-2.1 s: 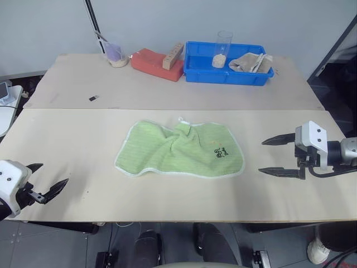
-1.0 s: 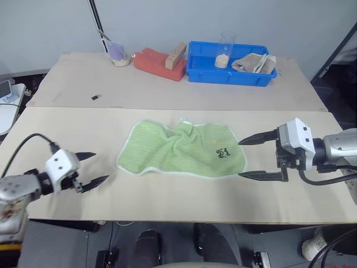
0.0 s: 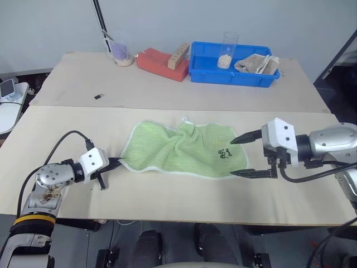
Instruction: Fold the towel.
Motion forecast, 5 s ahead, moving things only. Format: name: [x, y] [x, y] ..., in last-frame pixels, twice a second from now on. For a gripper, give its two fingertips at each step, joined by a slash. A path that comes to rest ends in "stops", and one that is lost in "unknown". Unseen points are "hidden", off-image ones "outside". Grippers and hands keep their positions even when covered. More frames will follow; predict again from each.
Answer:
green towel: [181, 150] [181, 150] [180, 142] [179, 127] [175, 103] [178, 163] [179, 158] [180, 153] stops
left gripper: [122, 159]/[122, 162] [119, 159]/[120, 163] [114, 136]/[115, 139] [105, 104]/[106, 107] [90, 102]/[91, 105] [95, 180]/[98, 184] [99, 163]/[104, 167] [103, 139]/[110, 146] [118, 129]/[127, 146] [150, 133]/[154, 160] [163, 138]/[166, 166]
right gripper: [230, 143]/[230, 173] [234, 159]/[236, 179] [239, 140]/[239, 148] [246, 107]/[246, 110] [259, 107]/[259, 110] [261, 192]/[258, 195] [259, 172]/[256, 176] [254, 148]/[251, 151] [264, 142]/[252, 149] [263, 163]/[253, 167] [246, 161]/[244, 163]

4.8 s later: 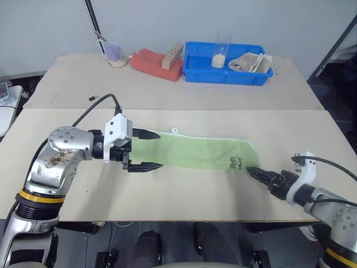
green towel: [181, 150] [181, 150] [183, 150] [173, 149] [166, 149] [166, 149] [166, 149] [166, 149] [178, 149] [189, 149] [194, 149]
left gripper: [161, 137]/[163, 165] [167, 139]/[169, 168] [161, 138]/[165, 166] [149, 138]/[156, 167] [138, 143]/[149, 168] [118, 141]/[140, 153] [92, 150]/[122, 146] [115, 147]/[118, 147] [157, 145]/[163, 151] [199, 143]/[208, 154] [188, 128]/[198, 151]
right gripper: [248, 167]/[246, 169] [243, 152]/[241, 154] [254, 150]/[252, 152] [217, 153]/[216, 154] [185, 154]/[180, 159] [184, 139]/[174, 157] [185, 126]/[180, 149] [188, 123]/[185, 149] [211, 129]/[206, 154] [234, 135]/[226, 159] [235, 127]/[222, 146]

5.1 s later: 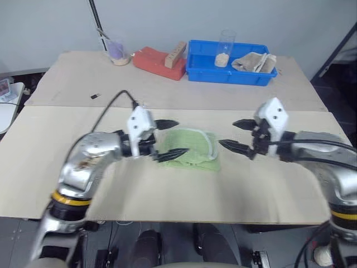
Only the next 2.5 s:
green towel: [194, 149] [194, 149] [194, 149] [205, 131] [215, 123] [215, 123]
left gripper: [179, 123]/[189, 149] [148, 137]/[153, 167] [152, 132]/[156, 165] [143, 119]/[152, 152] [138, 111]/[151, 141] [88, 130]/[107, 152]
right gripper: [232, 123]/[218, 141] [220, 129]/[204, 140] [205, 144]/[201, 145] [218, 118]/[215, 118] [228, 116]/[224, 116] [253, 119]/[242, 141]

